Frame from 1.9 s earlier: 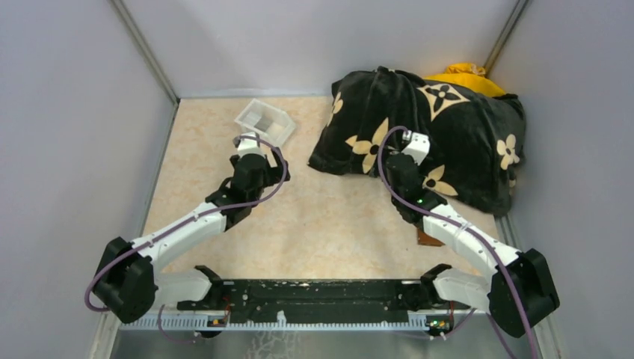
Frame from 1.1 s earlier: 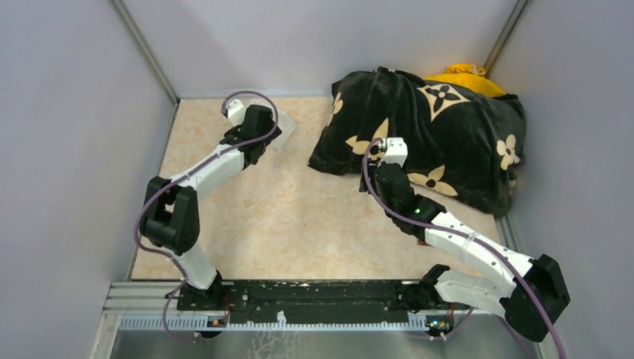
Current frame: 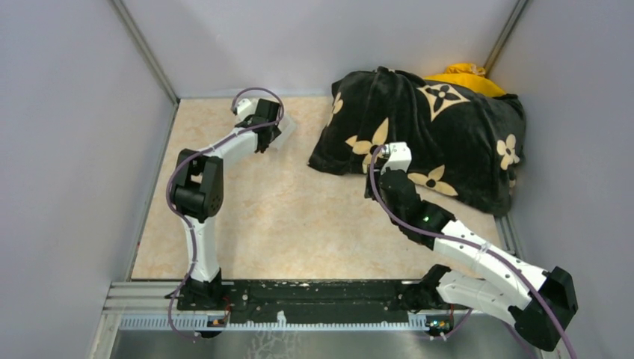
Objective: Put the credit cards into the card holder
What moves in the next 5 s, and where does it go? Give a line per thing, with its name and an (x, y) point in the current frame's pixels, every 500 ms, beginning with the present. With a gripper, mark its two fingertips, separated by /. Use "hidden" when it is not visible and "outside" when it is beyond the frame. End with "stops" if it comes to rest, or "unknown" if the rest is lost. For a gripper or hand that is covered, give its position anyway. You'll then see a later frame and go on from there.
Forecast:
white plastic tray: (265, 124) (265, 127) (263, 143) (274, 155) (273, 159) (281, 169) stops
brown leather card holder: hidden (430, 228) (430, 228) (430, 228) (413, 224) (367, 229) (360, 234) (359, 235) (359, 235) (358, 232) hidden
robot's left gripper: (257, 143)/(269, 133) (260, 145)/(265, 141) (257, 159)/(259, 157) (265, 168)/(268, 167) (265, 174)/(267, 172) (273, 185)/(275, 184) (268, 192)/(274, 188) (270, 187)/(288, 176) (263, 175)/(281, 163) (249, 181)/(265, 169) (242, 188)/(257, 175)
robot's right gripper: (368, 176)/(386, 175) (398, 193)/(412, 201) (448, 218)/(453, 231) (453, 231)/(456, 244) (431, 218)/(433, 226) (379, 209)/(382, 217) (375, 200)/(383, 210) (375, 221)/(388, 227) (370, 248)/(384, 251) (362, 250)/(375, 252) (335, 234)/(347, 231)

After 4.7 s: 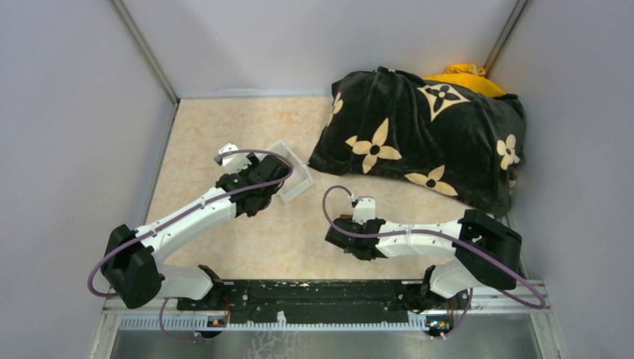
brown leather card holder: (356, 228) hidden (350, 219) (349, 218) (349, 217) (349, 217) (345, 217) (336, 214) (325, 210) stops
robot's left gripper: (244, 185)/(259, 172) (242, 189)/(257, 175) (243, 192)/(258, 179) (243, 197)/(258, 184) (242, 198)/(256, 185) (240, 201)/(255, 188) (240, 201)/(255, 188) (239, 203)/(254, 190) (238, 203)/(253, 190) (235, 204)/(254, 185) (235, 195)/(253, 174)
robot's right gripper: (354, 242)/(367, 242) (335, 237)/(347, 233) (361, 233)/(375, 231) (370, 225)/(382, 224) (365, 232)/(376, 231) (372, 230)/(384, 229) (367, 223)/(378, 222) (352, 225)/(363, 224) (338, 222)/(349, 222) (338, 210)/(352, 209) (307, 165)/(322, 160)

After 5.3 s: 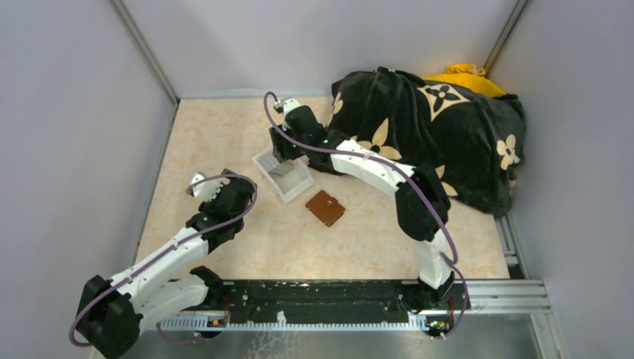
gold credit card: (282, 159) (282, 159) (282, 159) (282, 159) (282, 159) (283, 159) (284, 158) (284, 157) (285, 156) (296, 162) (315, 174)
robot's left gripper: (230, 200)/(245, 178) (234, 195)/(246, 173) (235, 191)/(247, 169) (235, 193)/(247, 172) (239, 195)/(250, 173) (242, 197)/(253, 176) (243, 197)/(254, 176) (243, 197)/(253, 176) (242, 196)/(253, 175) (241, 186)/(254, 166) (266, 166)/(282, 161)
robot's right gripper: (275, 153)/(288, 147) (270, 159)/(282, 153) (269, 158)/(281, 153) (269, 159)/(280, 156) (271, 159)/(278, 157) (272, 159)/(277, 157) (273, 158)/(276, 157) (274, 157)/(277, 156) (276, 153)/(277, 152) (290, 145)/(290, 145) (314, 156)/(314, 156)

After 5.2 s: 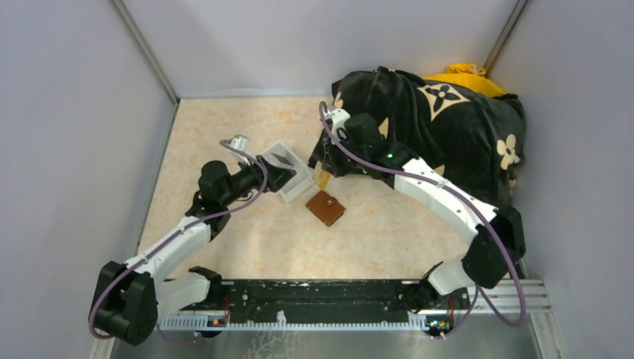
gold credit card: (322, 178) (323, 202) (320, 206) (318, 205) (318, 197) (319, 189) (321, 182) (322, 182) (326, 186) (329, 195) (332, 203)
robot's left gripper: (281, 169)/(294, 171) (305, 190)/(309, 199) (313, 200)/(316, 207) (317, 206)/(317, 206) (318, 195)/(318, 195) (320, 189)/(320, 189) (322, 183)/(322, 183) (320, 183)/(321, 182) (303, 189)/(306, 186) (311, 207)/(312, 206) (307, 217)/(307, 217)
robot's right gripper: (323, 166)/(323, 166) (327, 196)/(327, 196) (321, 192)/(321, 192) (322, 192)/(322, 192) (331, 181)/(340, 178) (332, 186)/(340, 184) (324, 184)/(330, 182) (324, 183)/(324, 183) (330, 186)/(330, 186) (321, 191)/(321, 191) (332, 205)/(332, 205)

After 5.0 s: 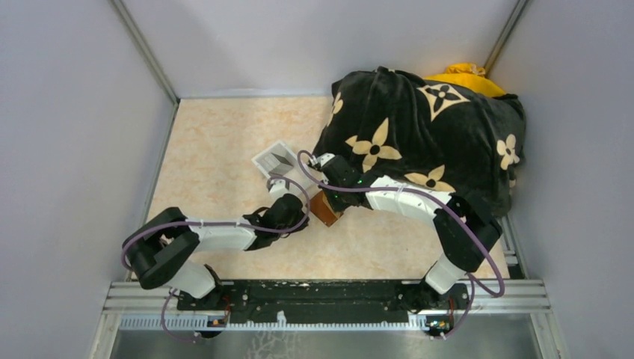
gold credit card: (332, 203) (336, 202) (338, 201) (341, 197) (344, 193) (343, 192) (343, 192) stops
robot's left gripper: (308, 217)/(308, 217) (311, 214)/(311, 214) (312, 212)/(312, 212) (313, 211)/(313, 211) (313, 210)/(313, 210) (313, 208)/(313, 208) stops
robot's right gripper: (333, 205)/(333, 205) (337, 202)/(337, 202) (338, 200)/(338, 200) (341, 197)/(341, 197) (346, 192)/(346, 192) (345, 193)/(345, 193) (345, 194)/(345, 194) stops

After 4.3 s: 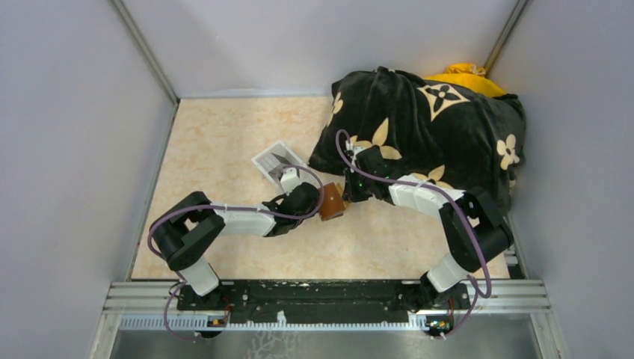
brown leather card holder: (331, 201) (330, 201) (330, 201) (330, 201) (329, 200) (328, 202) (329, 206) (326, 210) (320, 216) (315, 222) (312, 225)
gold credit card: (342, 195) (341, 196) (341, 197) (340, 197) (337, 195) (333, 197) (328, 198) (325, 202) (321, 207) (317, 212) (316, 214)
robot's left gripper: (313, 204)/(313, 204) (313, 204)/(313, 204) (313, 203)/(313, 203) (313, 204)/(313, 204) (314, 205)/(314, 205) (315, 206)/(315, 206) (323, 215)/(323, 215) (322, 218)/(322, 218) (318, 233)/(318, 233) (293, 244)/(293, 244) (302, 224)/(302, 224)
robot's right gripper: (343, 198)/(343, 198) (343, 197)/(343, 197) (342, 198)/(342, 198) (340, 199)/(340, 199) (337, 196)/(337, 196) (331, 198)/(331, 198) (328, 201)/(328, 201) (325, 204)/(325, 204) (322, 212)/(322, 212) (319, 216)/(319, 216) (318, 217)/(318, 217)

